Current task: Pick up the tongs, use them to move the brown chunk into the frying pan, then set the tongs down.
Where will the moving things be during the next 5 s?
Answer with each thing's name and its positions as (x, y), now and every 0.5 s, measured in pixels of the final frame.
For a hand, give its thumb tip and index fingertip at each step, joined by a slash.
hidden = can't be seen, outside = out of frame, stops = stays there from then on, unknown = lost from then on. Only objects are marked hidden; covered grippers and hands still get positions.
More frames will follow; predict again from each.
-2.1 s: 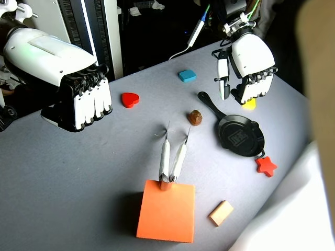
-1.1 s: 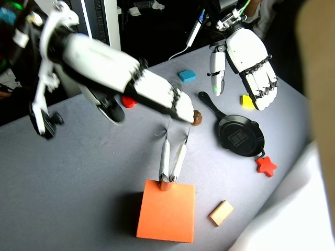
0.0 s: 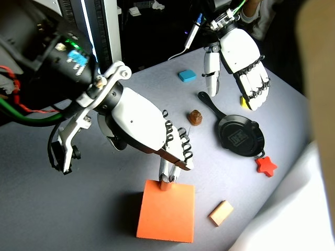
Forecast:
white-handled metal tongs: (172, 156) (172, 156) (172, 156) (172, 156) (172, 156) (172, 156) (173, 156) (176, 150) (180, 133) (184, 113) (186, 108)
left robot hand: (120, 147)/(187, 152) (128, 156)/(195, 163) (141, 160)/(204, 168) (152, 164)/(211, 172) (155, 167)/(212, 174) (156, 167)/(210, 175) (159, 168)/(204, 176) (164, 165)/(193, 168) (167, 146)/(197, 148) (170, 126)/(200, 130) (172, 118)/(199, 124)
right robot hand: (213, 96)/(253, 109) (213, 96)/(252, 110) (213, 96)/(252, 109) (214, 95)/(253, 108) (214, 94)/(252, 106) (215, 94)/(254, 104) (218, 94)/(256, 102) (223, 91)/(260, 98) (238, 81)/(273, 78) (239, 76)/(272, 71) (236, 76)/(270, 72)

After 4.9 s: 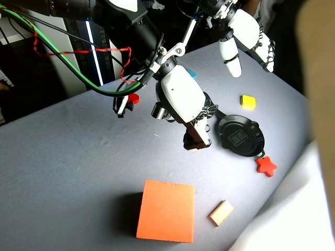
white-handled metal tongs: (185, 109) (191, 105) (184, 112) (178, 118) (177, 119) (180, 118) (186, 117) (192, 116) (202, 123) (212, 134) (216, 136)
brown chunk: hidden (195, 118) hidden (195, 118) (195, 118) (201, 117) (210, 116) (219, 114) (227, 121) (233, 131) (236, 135)
left robot hand: (171, 119)/(198, 125) (177, 114)/(202, 119) (170, 120)/(195, 124) (164, 126)/(190, 131) (164, 127)/(187, 130) (169, 125)/(189, 128) (176, 122)/(193, 127) (182, 119)/(197, 126) (194, 125)/(207, 134) (205, 134)/(219, 145) (209, 136)/(225, 149)

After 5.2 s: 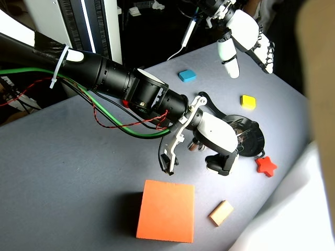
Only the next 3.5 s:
white-handled metal tongs: (218, 137) (212, 122) (181, 120) (166, 136) (164, 147) (164, 148) (163, 147) (163, 146)
left robot hand: (210, 137)/(228, 151) (204, 123)/(225, 139) (170, 120)/(189, 135) (153, 135)/(175, 149) (150, 143)/(182, 159) (143, 135)/(181, 152) (134, 120)/(171, 136) (128, 111)/(165, 127)
right robot hand: (235, 77)/(269, 73) (232, 79)/(267, 76) (225, 85)/(262, 87) (212, 92)/(251, 102) (198, 95)/(239, 114) (190, 93)/(231, 115) (183, 90)/(222, 114) (178, 88)/(216, 113)

